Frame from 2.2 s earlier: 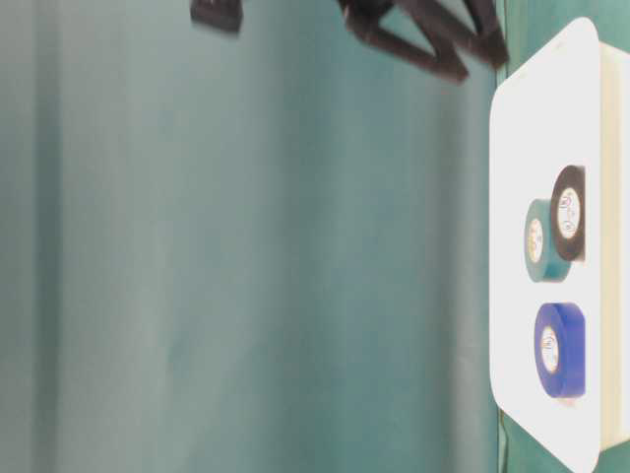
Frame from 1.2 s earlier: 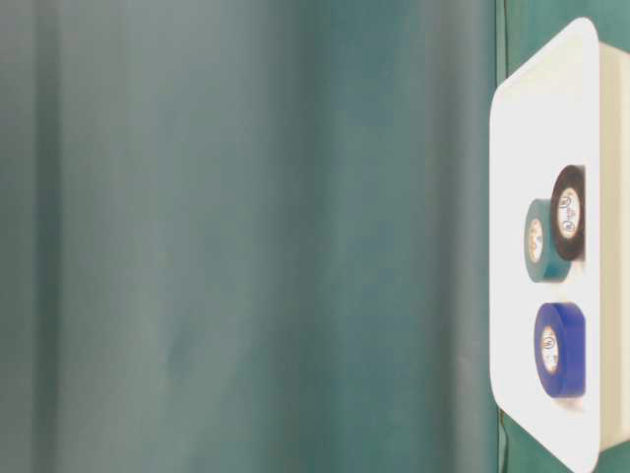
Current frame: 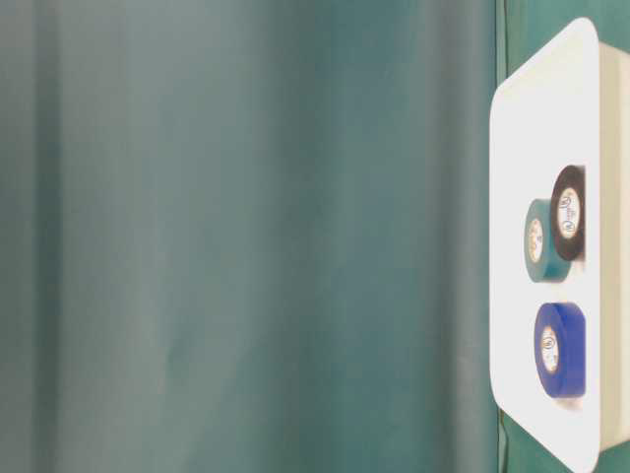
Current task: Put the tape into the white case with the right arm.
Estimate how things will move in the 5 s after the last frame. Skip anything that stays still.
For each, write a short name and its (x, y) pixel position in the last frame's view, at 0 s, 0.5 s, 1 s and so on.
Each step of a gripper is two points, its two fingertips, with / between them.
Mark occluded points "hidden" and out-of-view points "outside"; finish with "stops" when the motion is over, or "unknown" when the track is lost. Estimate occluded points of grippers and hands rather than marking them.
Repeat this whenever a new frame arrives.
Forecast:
white tape roll: hidden hidden hidden hidden hidden hidden hidden hidden (554, 115) (508, 117) (525, 120)
robot's right gripper: outside outside outside outside outside outside outside outside (563, 102)/(554, 106) (524, 111)/(518, 111) (531, 114)/(524, 114)

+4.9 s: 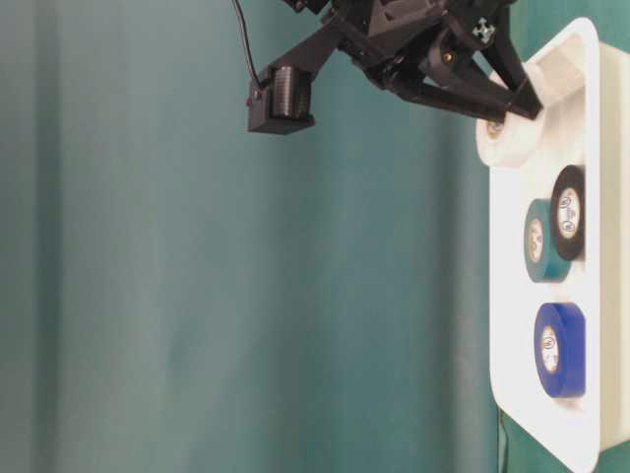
white tape roll: (512, 115) (565, 135) stops
black tape roll: (573, 213) (573, 226) stops
robot's right gripper: (531, 112)/(525, 113) (563, 101)/(515, 105) outside outside outside outside outside outside/(588, 4) outside outside outside

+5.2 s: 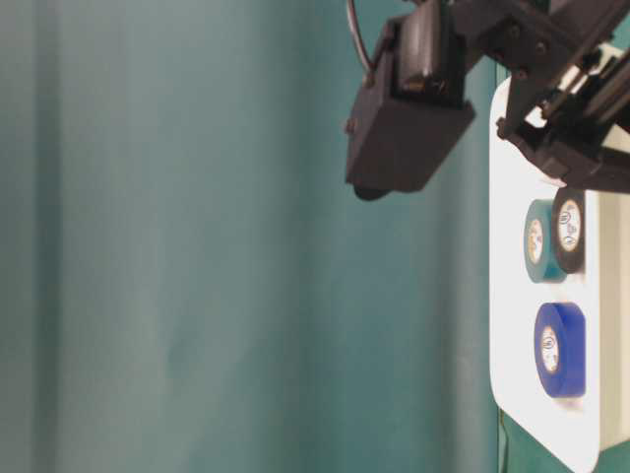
yellow tape roll: hidden hidden hidden (604, 211) (515, 224) (502, 194) (488, 165) (506, 157) (526, 154) stops
robot's right gripper: outside outside outside outside (531, 227)/(523, 227) (483, 217)/(478, 214) (510, 173)/(504, 171) (514, 167)/(508, 165) (533, 151)/(495, 140) (539, 52)/(499, 51) outside

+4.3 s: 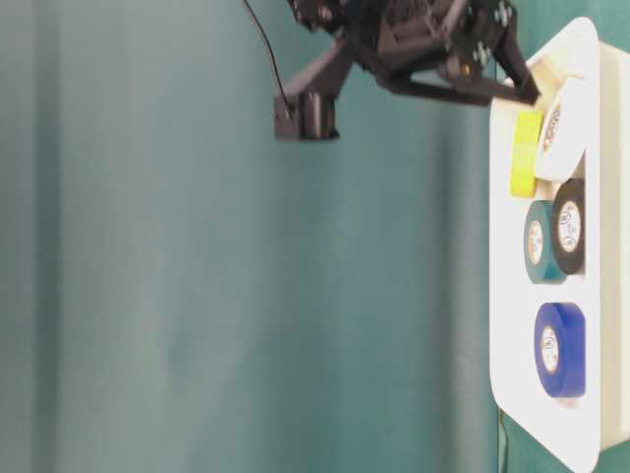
robot's right gripper: (536, 104)/(496, 97) outside outside outside outside outside outside outside outside outside outside

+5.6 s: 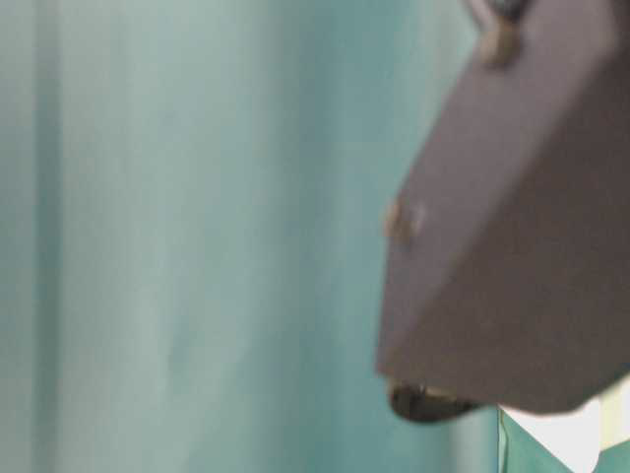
red tape roll: hidden hidden hidden hidden hidden (538, 382) (517, 348) (551, 343) (570, 342) stops
robot's right gripper: outside outside outside outside outside (584, 410)/(574, 406) (524, 364)/(517, 359) (538, 367)/(512, 350) (558, 359)/(511, 331) (498, 214)/(459, 205) (492, 47)/(454, 62)

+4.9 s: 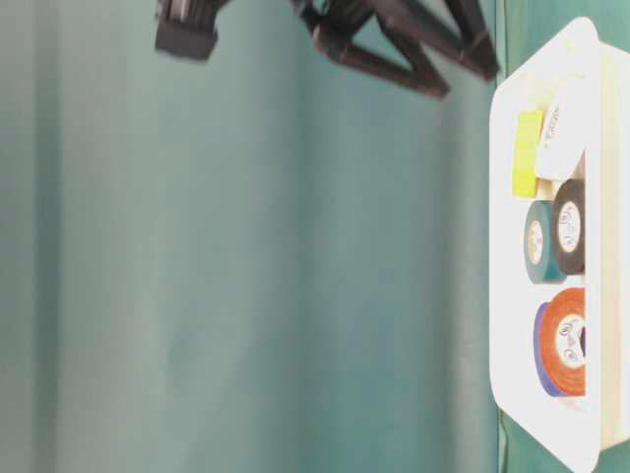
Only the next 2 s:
robot's right gripper: (490, 81)/(452, 91) outside outside outside outside

